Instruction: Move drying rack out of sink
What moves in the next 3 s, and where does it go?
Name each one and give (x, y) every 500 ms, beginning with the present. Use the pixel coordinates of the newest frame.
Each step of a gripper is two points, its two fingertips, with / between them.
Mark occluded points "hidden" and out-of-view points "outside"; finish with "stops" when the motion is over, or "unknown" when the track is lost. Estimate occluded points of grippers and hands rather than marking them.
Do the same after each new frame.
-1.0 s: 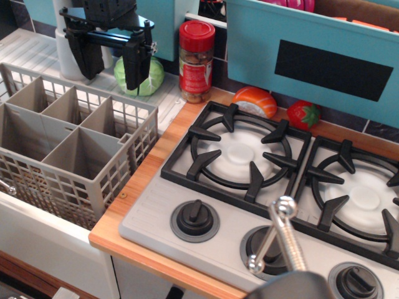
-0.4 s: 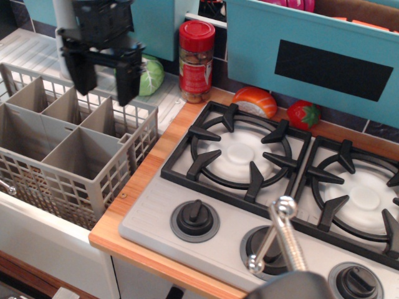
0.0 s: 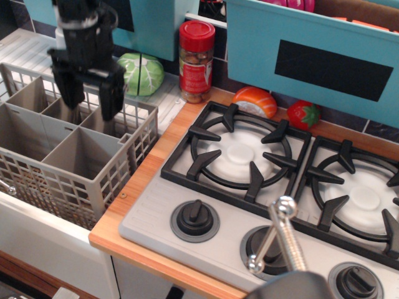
gray plastic drying rack: (57, 145) (57, 145) (57, 145) (52, 128) (46, 111) (101, 98) (178, 111)
black robot gripper: (73, 108)/(108, 120) (76, 124)/(109, 135) (85, 130)/(98, 134) (80, 107)/(93, 111) (75, 85)/(88, 88) (141, 63)/(155, 67) (241, 65)/(256, 69)

